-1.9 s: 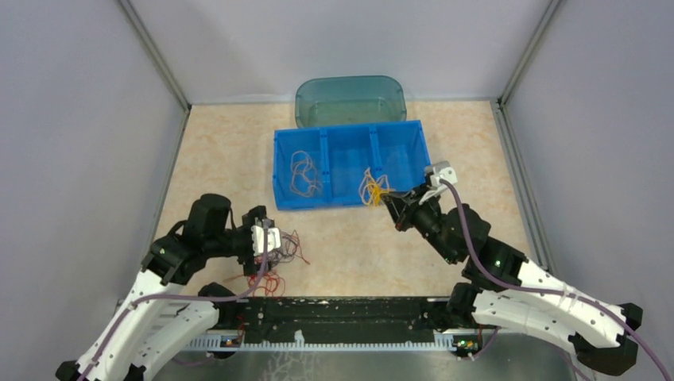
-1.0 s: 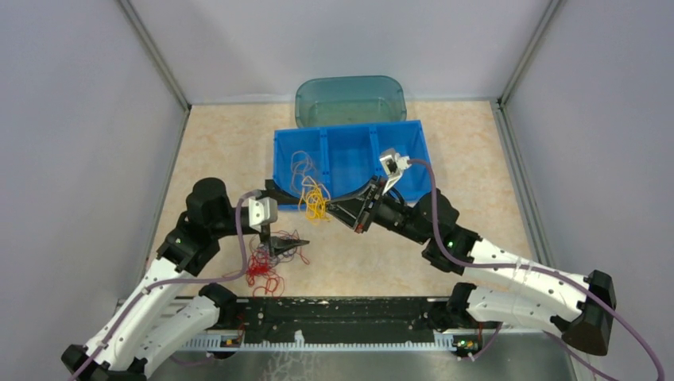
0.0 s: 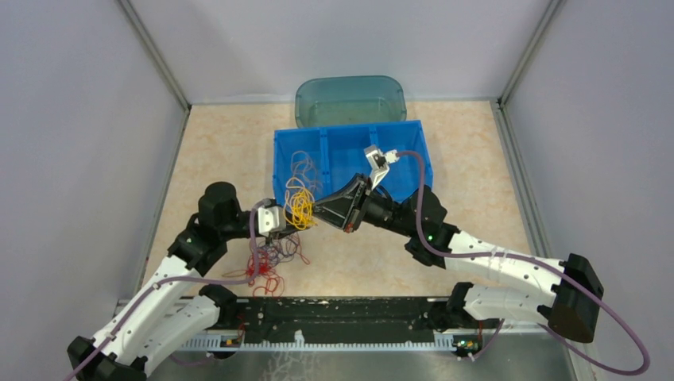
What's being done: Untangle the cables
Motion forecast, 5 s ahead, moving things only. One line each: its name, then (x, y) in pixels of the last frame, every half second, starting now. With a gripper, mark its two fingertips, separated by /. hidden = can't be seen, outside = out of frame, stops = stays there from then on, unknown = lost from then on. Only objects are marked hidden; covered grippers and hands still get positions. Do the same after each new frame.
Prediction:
yellow cable: (300, 211) (329, 222) (331, 225) (296, 178) (347, 288) (303, 214) (326, 278) (321, 226) (341, 244) (344, 244) (340, 238)
pale orange cable: (298, 199) (319, 201) (312, 163) (293, 160) (307, 189) (298, 186) (300, 183) (308, 181) (312, 182) (328, 223) (321, 217)
robot's left gripper: (310, 224)/(310, 226) (299, 183)/(299, 183) (285, 96)/(285, 96) (296, 125)/(296, 125) (303, 145)/(303, 145) (300, 144)/(300, 144) (296, 137)/(296, 137) (291, 124)/(291, 124) (289, 118)/(289, 118) (318, 185)/(316, 214) (313, 184)/(311, 224)
robot's right gripper: (305, 205)/(305, 205) (334, 219)/(334, 218) (349, 240)/(350, 239) (336, 238)/(352, 217) (309, 225)/(320, 197) (297, 231)/(300, 217) (293, 232)/(295, 221) (290, 236)/(293, 227) (298, 230)/(298, 229) (303, 215)/(304, 215) (295, 203)/(296, 203)

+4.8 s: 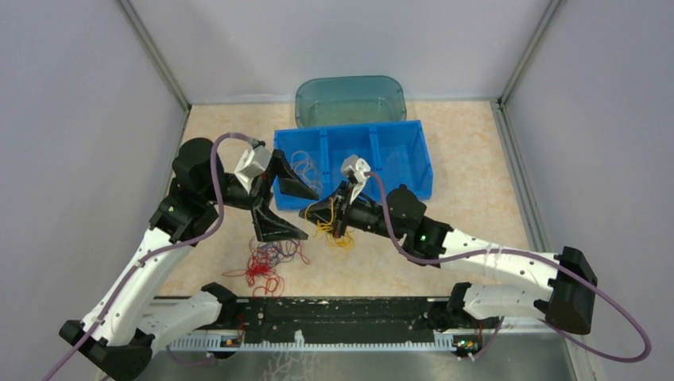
yellow cable: (339, 239) (340, 235) (334, 236) (325, 241) (322, 245) (319, 256) (333, 258) (344, 268) stops
pale orange cable: (323, 220) (317, 210) (313, 204) (308, 198) (301, 186) (301, 170) (298, 154) (282, 130) (298, 151) (306, 160) (301, 158)
robot's left gripper: (318, 199)/(308, 235) (306, 172)/(313, 206) (308, 192)/(309, 199) (306, 184)/(306, 184) (302, 174)/(302, 174) (297, 148)/(297, 148) (288, 117)/(288, 117) (267, 80)/(267, 80) (294, 105)/(294, 105) (309, 118)/(309, 118) (302, 127)/(302, 127)
robot's right gripper: (299, 212)/(299, 212) (294, 200)/(294, 200) (299, 197)/(300, 196) (299, 211)/(299, 210) (283, 225)/(283, 224) (287, 239)/(288, 238) (303, 247)/(304, 245) (316, 252)/(318, 250) (324, 230)/(341, 220) (344, 219)/(366, 212) (347, 222)/(369, 215)

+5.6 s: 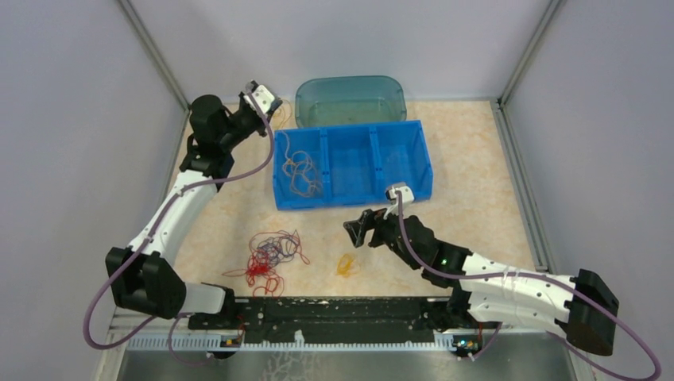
yellow cable: (345, 265) (345, 265) (345, 265) (345, 265) (345, 264) (334, 242) (318, 161) (309, 165) (300, 168) stops
pale orange cable: (290, 150) (297, 164) (301, 173) stops
robot's left gripper: (281, 101)/(281, 101) (288, 123)/(288, 123) (294, 133)/(306, 150) (276, 125)/(293, 151) (262, 156)/(276, 184) (263, 174)/(275, 202) (268, 176)/(277, 207) (267, 177)/(277, 208) (265, 178)/(275, 209) (256, 172)/(269, 200) (255, 164)/(268, 194)
robot's right gripper: (345, 222)/(368, 215) (344, 220)/(367, 214) (346, 221)/(368, 214) (341, 243)/(358, 237) (345, 269)/(355, 265) (338, 244)/(339, 244) (323, 163)/(324, 163) (304, 162)/(305, 162) (294, 164)/(318, 151) (295, 239)/(311, 223) (299, 258)/(305, 252)

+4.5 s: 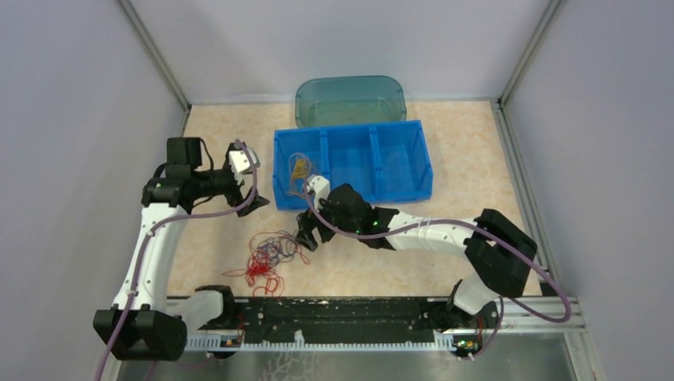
red cable: (264, 267) (264, 267) (276, 258) (293, 248) (298, 246) (296, 247) (295, 247) (296, 240) (298, 225) (302, 209) (306, 194)
purple cable: (278, 248) (278, 248) (298, 247) (320, 246) (327, 248) (327, 250) (326, 251) (325, 251) (329, 251) (335, 251) (342, 251)
robot's left gripper: (256, 172)/(269, 200) (255, 165)/(268, 194) (258, 162)/(269, 192) (271, 169)/(278, 200) (306, 178)/(308, 211) (323, 200)/(324, 229) (331, 201)/(331, 213) (330, 191)/(330, 191) (328, 170)/(328, 170) (327, 154)/(327, 154) (317, 125)/(317, 125)
robot's right gripper: (295, 239)/(311, 222) (299, 259)/(305, 252) (340, 217)/(341, 216) (364, 205)/(364, 205) (336, 197)/(336, 197) (329, 196)/(329, 196) (326, 195)/(326, 194) (331, 202)/(333, 181) (341, 209)/(351, 187) (297, 209)/(306, 191) (295, 211)/(301, 204)

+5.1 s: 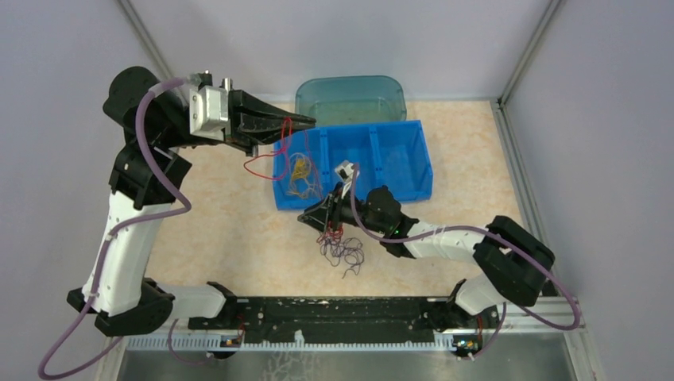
red cable: (306, 190) (296, 175) (292, 158) (293, 175) (286, 185) (283, 187) (286, 201) (296, 225) (297, 236) stops
purple cable: (343, 252) (324, 263) (335, 244) (321, 240) (316, 247) (313, 251) stops
robot's left gripper: (315, 122)/(315, 122) (312, 101)/(312, 101) (287, 55)/(287, 55) (300, 82)/(300, 82) (284, 88)/(284, 88) (272, 89)/(272, 89) (280, 116)/(280, 116) (299, 206)/(299, 206) (280, 243)/(280, 243) (277, 238)/(277, 240) (294, 220)/(289, 247)
robot's right gripper: (298, 217)/(303, 211) (302, 227)/(308, 222) (310, 231)/(323, 221) (322, 233)/(340, 217) (337, 242)/(352, 233) (327, 250)/(336, 245) (335, 239)/(336, 239) (357, 205)/(365, 202) (325, 268)/(334, 261) (323, 249)/(324, 249) (338, 227)/(346, 223)

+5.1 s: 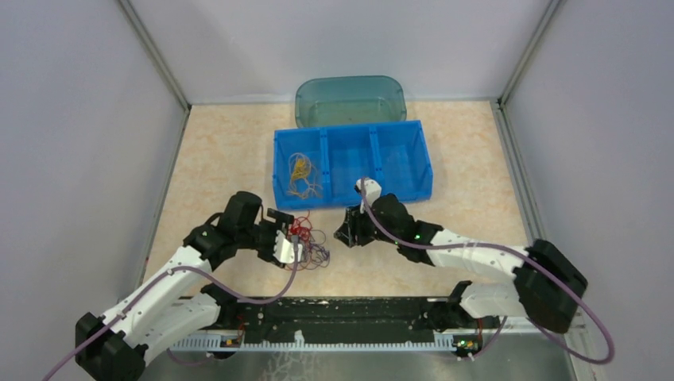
red cable: (297, 236) (295, 238) (295, 238) (296, 237) (309, 236) (301, 241) (307, 240) (307, 238) (306, 236) (307, 248) (307, 264)
purple cable: (311, 254) (311, 254) (311, 253) (314, 246) (335, 244) (329, 245) (332, 243) (332, 240) (331, 236) (331, 236) (331, 242)
robot's left gripper: (293, 221)/(288, 248) (288, 223)/(282, 254) (289, 211)/(284, 243) (303, 184)/(305, 217) (319, 189)/(319, 219) (325, 208)/(325, 208) (328, 199)/(328, 199) (329, 195)/(329, 195) (332, 187)/(332, 187) (330, 165)/(330, 165) (324, 129)/(324, 129)
robot's right gripper: (335, 233)/(345, 229) (316, 236)/(324, 235) (317, 231)/(318, 231) (315, 199)/(316, 199) (316, 196)/(316, 195) (312, 198)/(313, 195) (338, 218)/(348, 200) (316, 211)/(325, 191) (304, 199)/(312, 186) (317, 221)/(325, 211) (324, 228)/(334, 216)

